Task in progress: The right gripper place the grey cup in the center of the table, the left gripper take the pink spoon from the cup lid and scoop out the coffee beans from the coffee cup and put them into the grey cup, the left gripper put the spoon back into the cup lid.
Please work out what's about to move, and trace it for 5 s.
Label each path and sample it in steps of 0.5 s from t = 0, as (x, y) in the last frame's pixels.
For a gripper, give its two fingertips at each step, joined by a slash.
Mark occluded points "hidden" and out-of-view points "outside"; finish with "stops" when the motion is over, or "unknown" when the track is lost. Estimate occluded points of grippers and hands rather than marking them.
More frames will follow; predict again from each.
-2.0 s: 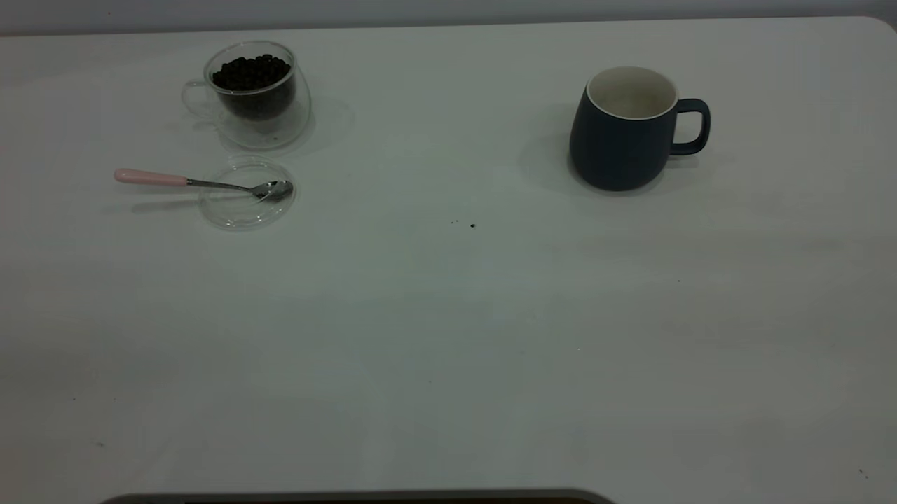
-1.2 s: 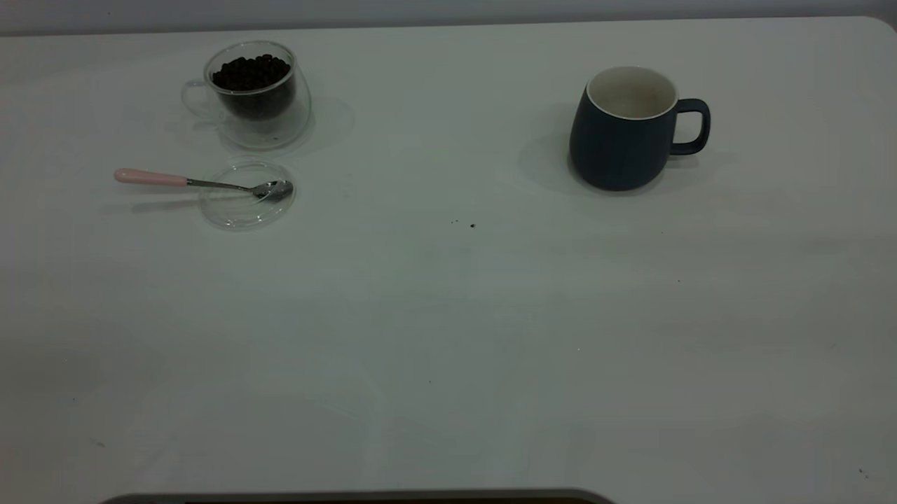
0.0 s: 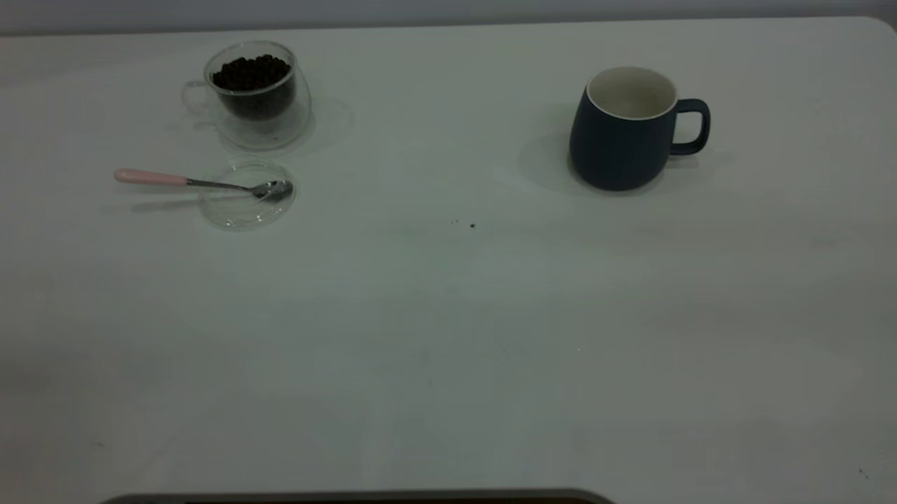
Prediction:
dark grey mug: (631, 127) (631, 127) (631, 127) (631, 127) (612, 126) (588, 124) (542, 131) (492, 140) (469, 144) stops
robot's right gripper: outside outside (825, 72)/(858, 33) (736, 111)/(733, 66) (712, 132)/(704, 88) (644, 139)/(644, 95) (562, 156)/(562, 111) (514, 160)/(518, 114) (550, 116)/(558, 66) outside outside

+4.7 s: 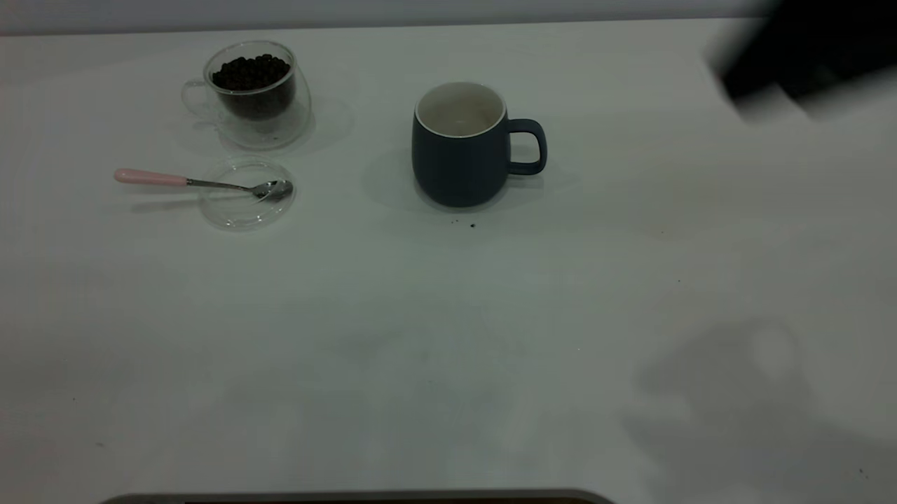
robot's left gripper: outside outside outside outside outside outside outside outside outside outside (8, 151)/(42, 131)
robot's right gripper: (746, 94)/(810, 99) outside outside outside outside stops

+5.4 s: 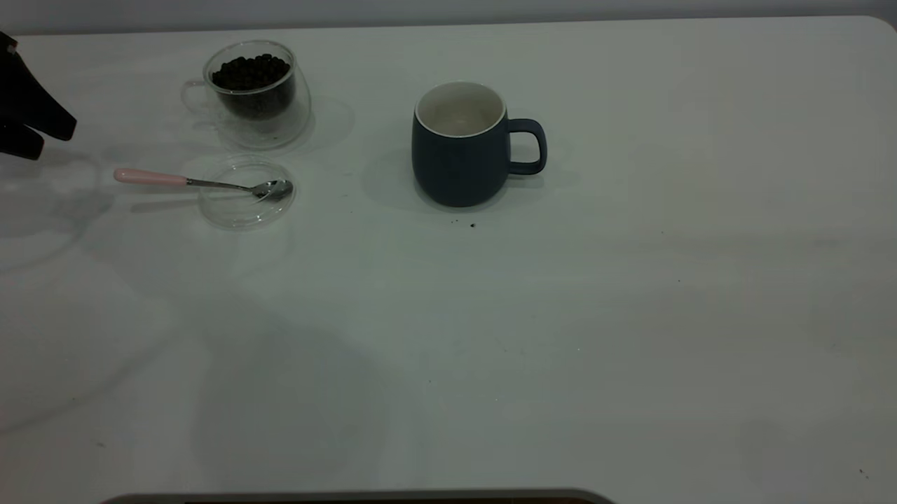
pink-handled spoon: (203, 183) (203, 183) (203, 183) (203, 183) (203, 183) (203, 183) (203, 183) (197, 164) (188, 133) (165, 44) (172, 33)
robot's left gripper: (37, 148)/(69, 129) (74, 175)/(106, 149) (105, 194)/(130, 168) (131, 205)/(150, 176) (142, 191)/(158, 164) (144, 185)/(160, 158) (163, 192)/(180, 166) (167, 186)/(176, 174) (150, 129)/(153, 124) (113, 46)/(114, 40) (127, 27)/(131, 22)

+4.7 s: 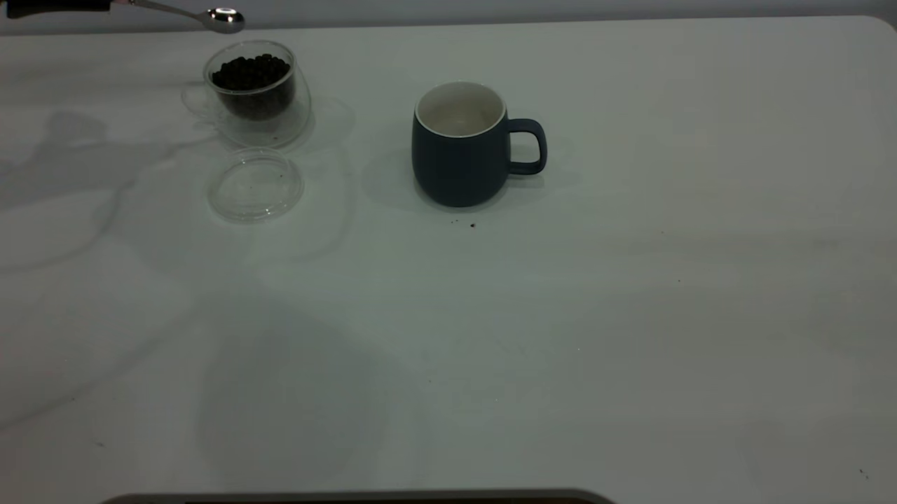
pink-handled spoon: (154, 6) (187, 55) (196, 67) (204, 76) (203, 73) (196, 63) (189, 53) (197, 47) (263, 55) (329, 64) (384, 85)
robot's left gripper: outside (152, 48)/(156, 44) (166, 64)/(170, 60) (174, 80)/(178, 74) (176, 71)/(179, 65) (163, 65)/(165, 57) (141, 56)/(142, 47) (145, 50)/(145, 40) (204, 52)/(204, 42) (296, 64)/(297, 55) (355, 85)/(359, 78)

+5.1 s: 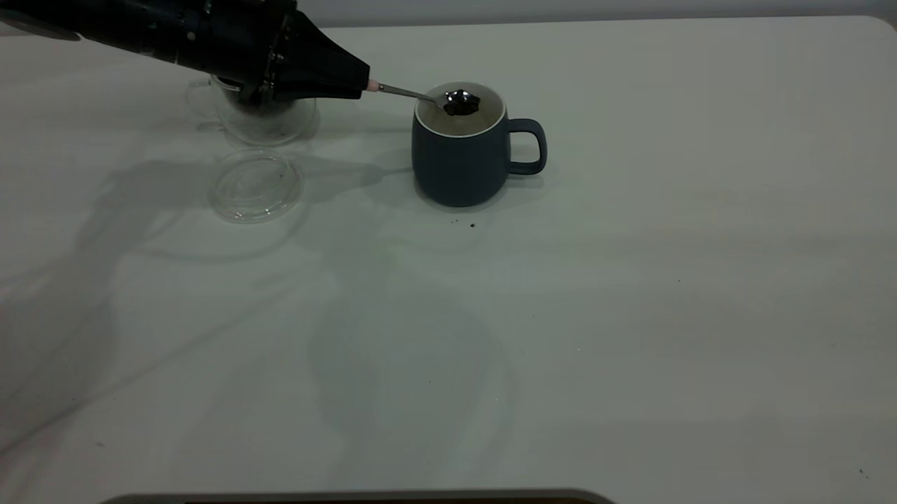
pink-handled spoon: (397, 91) (400, 69) (312, 82) (224, 95) (198, 111) (189, 128) (179, 144) (197, 157) (210, 167) (212, 174) (214, 181)
robot's left gripper: (362, 87)/(366, 81) (372, 57)/(375, 54) (361, 37)/(364, 33) (179, 47)/(180, 41) (148, 144)/(150, 137) (147, 136)/(149, 129) (136, 141)/(138, 134) (157, 153)/(159, 146) (173, 165)/(176, 158) (173, 186)/(181, 166) (113, 160)/(126, 124)

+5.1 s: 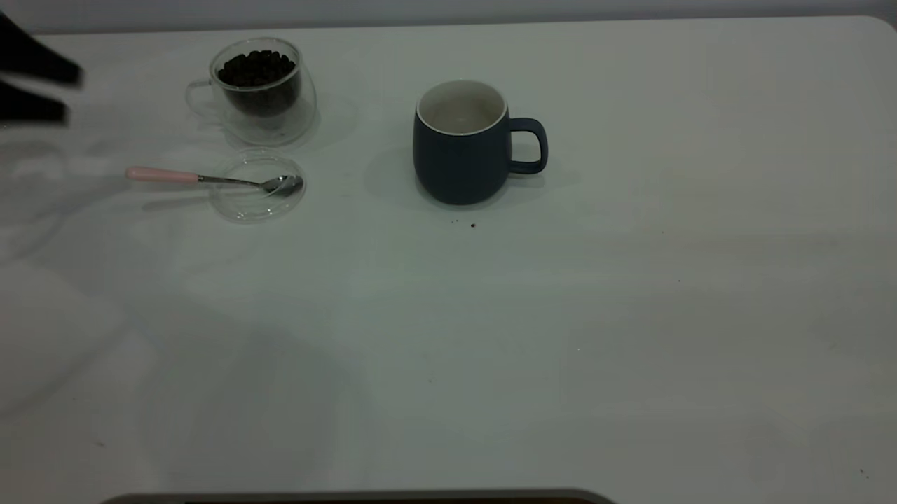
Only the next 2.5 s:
robot's left gripper: (69, 120)/(82, 82) outside outside outside outside outside

